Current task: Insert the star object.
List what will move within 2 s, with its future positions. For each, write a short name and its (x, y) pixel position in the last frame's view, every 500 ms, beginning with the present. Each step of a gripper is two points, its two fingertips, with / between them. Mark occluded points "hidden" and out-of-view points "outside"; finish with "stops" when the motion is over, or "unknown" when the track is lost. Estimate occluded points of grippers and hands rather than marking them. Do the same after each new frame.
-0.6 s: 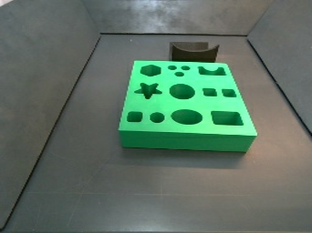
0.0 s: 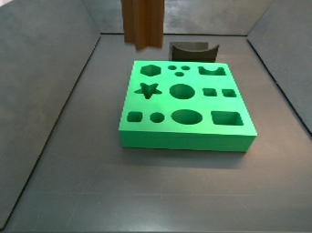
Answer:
brown star-shaped peg: (143, 12) (138, 41) (145, 62) (147, 67) (149, 72)
robot gripper: outside (116, 34)/(158, 35) (127, 57)/(162, 57) (130, 62)/(163, 61) (132, 68)/(164, 66)

